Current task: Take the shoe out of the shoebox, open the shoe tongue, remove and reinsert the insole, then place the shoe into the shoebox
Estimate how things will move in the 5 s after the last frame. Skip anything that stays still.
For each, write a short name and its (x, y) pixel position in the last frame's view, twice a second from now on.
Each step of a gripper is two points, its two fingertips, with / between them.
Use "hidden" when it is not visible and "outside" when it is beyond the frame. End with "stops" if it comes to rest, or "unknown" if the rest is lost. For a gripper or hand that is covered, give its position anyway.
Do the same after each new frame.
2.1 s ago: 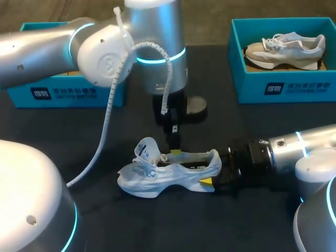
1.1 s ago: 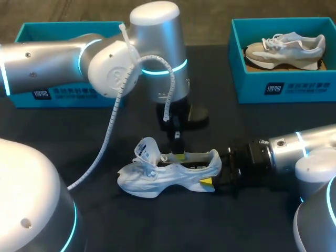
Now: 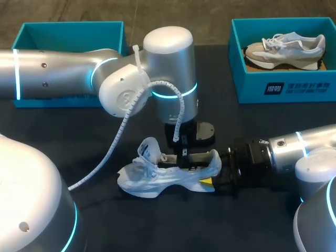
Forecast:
robot's left gripper: (185, 171)/(185, 171) (188, 167)/(188, 168) (184, 174)/(184, 175) (177, 178)/(177, 178) (177, 180)/(177, 181) (175, 177)/(174, 184) (176, 175)/(176, 182) (176, 172)/(176, 173) (177, 173)/(177, 174) (178, 173)/(178, 174) (174, 169)/(174, 170)

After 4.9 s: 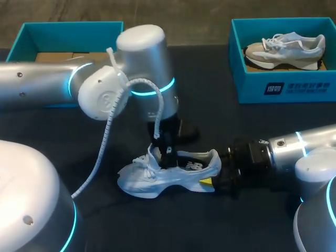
blue and black insole: (173, 172) (173, 170) (174, 167) (177, 165) stops
robot's left gripper: (175, 170)/(175, 171) (173, 166)/(173, 166) (170, 163)/(170, 164) (177, 160)/(177, 160) (178, 157)/(178, 158) (181, 152)/(181, 161) (186, 150)/(185, 165) (186, 156)/(186, 170) (195, 158)/(195, 169) (197, 164)/(197, 165) (199, 161)/(199, 161)

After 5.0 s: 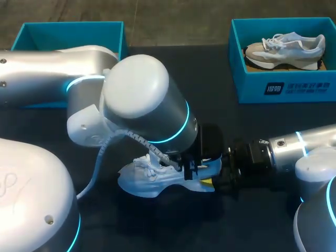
robot's left gripper: (199, 161)/(199, 161) (195, 163)/(195, 163) (192, 158)/(193, 168) (191, 151)/(196, 181) (193, 153)/(199, 182) (193, 156)/(198, 175) (194, 159)/(197, 173) (199, 159)/(202, 170) (202, 159)/(203, 161) (205, 153)/(206, 154) (201, 150)/(205, 163)

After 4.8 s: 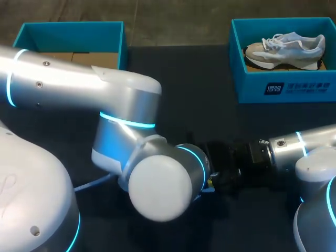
blue and black insole: hidden hidden (180, 165) (181, 163) (184, 159) (188, 155) (196, 147) (207, 133) (210, 122) (206, 113) (200, 103)
robot's left gripper: (203, 150)/(206, 158) (201, 152)/(205, 163) (198, 152)/(201, 161) (198, 151)/(200, 157) (201, 153)/(202, 155) (207, 145)/(208, 147) (220, 133)/(220, 134) (234, 119)/(234, 121) (235, 101)/(236, 103) (235, 96)/(236, 97) (223, 81)/(224, 82)

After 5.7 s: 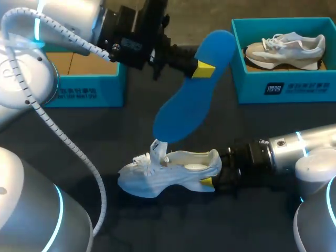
blue and black insole: (193, 89) (184, 79) (171, 73) (165, 68) stops
robot's left gripper: (213, 69)/(213, 71) (198, 55)/(198, 56) (182, 46)/(182, 48) (174, 36)/(174, 37) (173, 38)/(173, 39) stops
robot's right gripper: (200, 182)/(199, 163) (200, 182)/(199, 163) (200, 182)/(199, 163) (200, 182)/(199, 163) (200, 182)/(199, 163) (202, 182)/(200, 160) (210, 182)/(207, 158) (220, 174)/(217, 151) (217, 173)/(213, 149) (211, 172)/(208, 147) (209, 171)/(206, 146)

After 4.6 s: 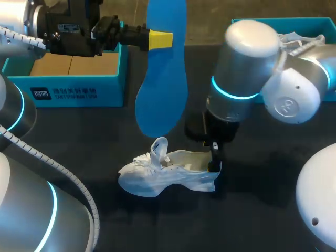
white sneaker: (169, 172) (169, 172) (169, 172) (169, 172) (169, 172) (169, 171) (170, 163) (176, 156) (183, 149) (188, 146) (191, 148)
robot's right gripper: (211, 172)/(207, 147) (208, 170)/(205, 145) (201, 161)/(197, 137) (194, 163)/(191, 140) (192, 168)/(190, 148) (191, 163)/(190, 160) (193, 153)/(193, 152) (198, 149)/(198, 149) (204, 148)/(204, 147) (211, 147)/(211, 146) (211, 159)/(212, 158)

